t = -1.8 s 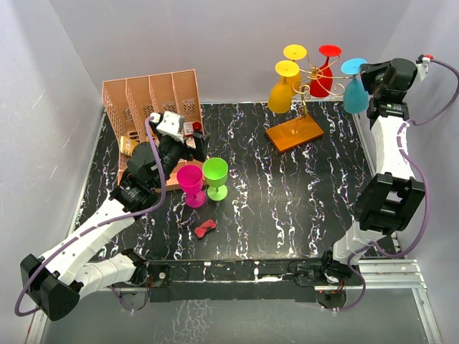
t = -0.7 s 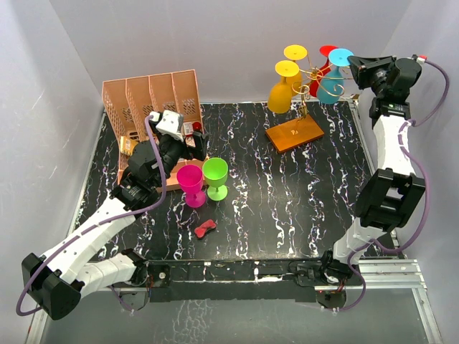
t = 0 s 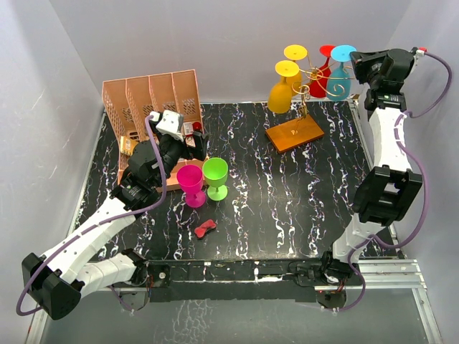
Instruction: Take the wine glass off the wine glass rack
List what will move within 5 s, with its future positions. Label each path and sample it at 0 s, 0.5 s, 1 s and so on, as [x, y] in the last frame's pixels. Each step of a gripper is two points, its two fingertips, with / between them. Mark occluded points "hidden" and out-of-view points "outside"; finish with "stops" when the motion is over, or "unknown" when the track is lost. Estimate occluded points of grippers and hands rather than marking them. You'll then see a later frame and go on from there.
blue wine glass: [339, 76] [351, 77] [367, 91] [354, 129] [325, 158] [313, 169] [294, 166] [277, 157] [269, 150] [253, 150] [248, 151]
robot's left gripper: [181, 124]/[209, 133] [180, 123]/[208, 133] [181, 124]/[208, 133] [181, 125]/[209, 134] [182, 126]/[210, 134] [195, 137]/[221, 146] [198, 168]/[218, 171] [210, 170]/[225, 167] [211, 155]/[221, 149] [228, 158]/[227, 150] [229, 157]/[227, 155]
robot's right gripper: [354, 54]/[354, 55] [360, 54]/[361, 56] [382, 64]/[382, 66] [368, 119]/[368, 120] [329, 144]/[330, 145] [320, 158]/[321, 159] [302, 161]/[302, 162] [299, 141]/[299, 142] [299, 134]/[298, 135] [286, 132]/[285, 133] [283, 134]/[282, 134]

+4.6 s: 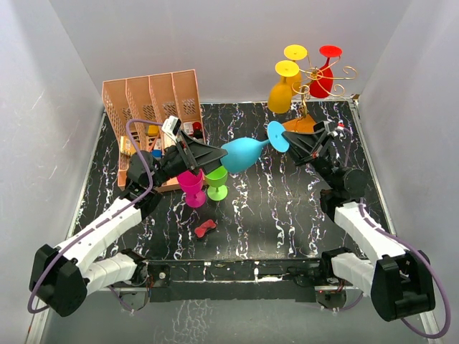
blue wine glass: [251, 150] [247, 152] [243, 164] [218, 185] [184, 198] [158, 205] [163, 195] [167, 193] stops
robot's left gripper: [228, 158]/[227, 150] [228, 157]/[228, 156] [228, 163]/[228, 163] [211, 182]/[212, 182] [172, 206]/[172, 205] [166, 200]/[167, 200] [171, 193]/[172, 193] [172, 191]/[175, 191] [157, 182]/[180, 178] [160, 147]/[186, 141] [182, 125]/[206, 125]
robot's right gripper: [283, 131]/[282, 132] [284, 135]/[283, 136] [291, 156]/[292, 166] [316, 164]/[329, 179] [324, 159]/[338, 180] [326, 160]/[343, 177] [325, 160]/[342, 175] [324, 161]/[342, 175] [324, 161]/[342, 175] [317, 164]/[337, 177] [310, 169]/[329, 181]

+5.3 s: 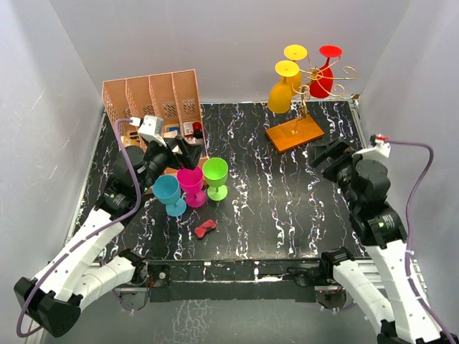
robot's left gripper: [179, 139]/[203, 144] [168, 134]/[194, 140] [172, 136]/[197, 142] [172, 136]/[198, 142] [173, 136]/[199, 142] stops
robot's right gripper: [309, 146]/[330, 158] [297, 103]/[323, 114] [293, 64]/[318, 74] [287, 65]/[307, 70] [286, 66]/[300, 69] [285, 65]/[298, 69] [283, 67]/[291, 70] [286, 65]/[291, 68] [289, 63]/[291, 65] [293, 63]/[294, 64] [290, 59]/[291, 61]

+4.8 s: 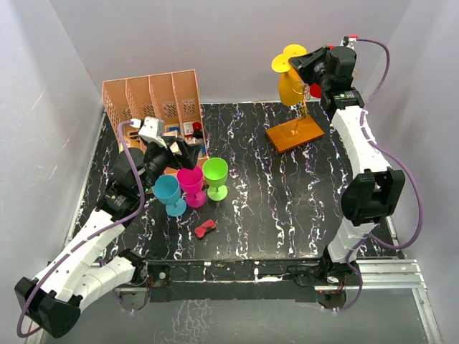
yellow wine glass: [288, 82] [284, 81] [282, 82] [287, 84] [294, 82] [288, 88] [275, 99] [256, 124] [273, 170] [270, 179] [263, 176]
robot's left gripper: [176, 137]/[201, 143] [176, 137]/[201, 143] [176, 137]/[201, 143] [176, 137]/[201, 143] [176, 137]/[201, 143] [176, 137]/[201, 143] [176, 137]/[202, 144] [179, 140]/[204, 145] [180, 141]/[205, 146] [192, 152]/[211, 154] [221, 177]/[223, 171]
robot's right gripper: [291, 59]/[292, 60] [289, 59]/[290, 60] [288, 59]/[288, 60] [294, 60]/[294, 61] [304, 58]/[304, 59] [298, 61]/[298, 62] [281, 77]/[282, 78] [262, 105]/[262, 106] [277, 162]/[277, 162] [282, 170]/[282, 170] [285, 163]/[284, 164]

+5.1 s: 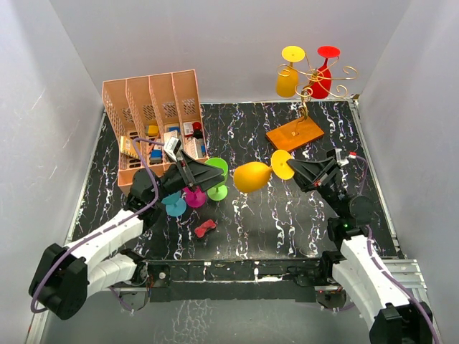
yellow wine glass: [261, 173] [260, 170] [257, 177] [251, 181] [247, 190] [238, 199] [227, 203] [225, 201] [229, 201] stops
robot's left gripper: [224, 177]/[223, 169] [230, 180]/[225, 173] [235, 183]/[231, 178] [234, 180]/[234, 180] [235, 187]/[235, 187] [240, 199]/[241, 199] [235, 204]/[236, 204] [230, 204]/[235, 206] [224, 190]/[245, 197] [210, 152]/[239, 160] [190, 131]/[220, 138]
robot's right gripper: [288, 159]/[287, 159] [294, 155]/[292, 156] [289, 165]/[288, 165] [285, 170]/[283, 172] [306, 170]/[315, 187] [320, 171]/[334, 192] [317, 170]/[335, 186] [316, 170]/[335, 186] [315, 170]/[334, 185] [313, 170]/[332, 185] [310, 161]/[331, 175]

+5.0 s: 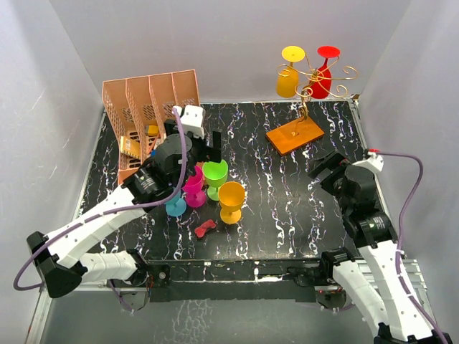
yellow wine glass: [290, 74] [290, 74] [290, 74] [290, 74] [291, 77] [293, 88] [296, 96] stops
gold wire rack with wooden base: [304, 113] [304, 113] [304, 113] [305, 113] [308, 114] [313, 119] [317, 122] stops
robot's left gripper: [190, 131]/[220, 138] [178, 130]/[209, 135] [181, 131]/[212, 137] [179, 128]/[209, 133] [179, 128]/[207, 131] [180, 129]/[208, 132] stops
robot's right gripper: [310, 161]/[331, 176] [303, 112]/[327, 124] [290, 90]/[314, 102] [296, 87]/[322, 98] [305, 89]/[332, 100] [325, 98]/[353, 110] [340, 102]/[369, 115] [323, 88]/[351, 100] [303, 70]/[321, 82] [303, 73]/[316, 82] [302, 73]/[313, 81]

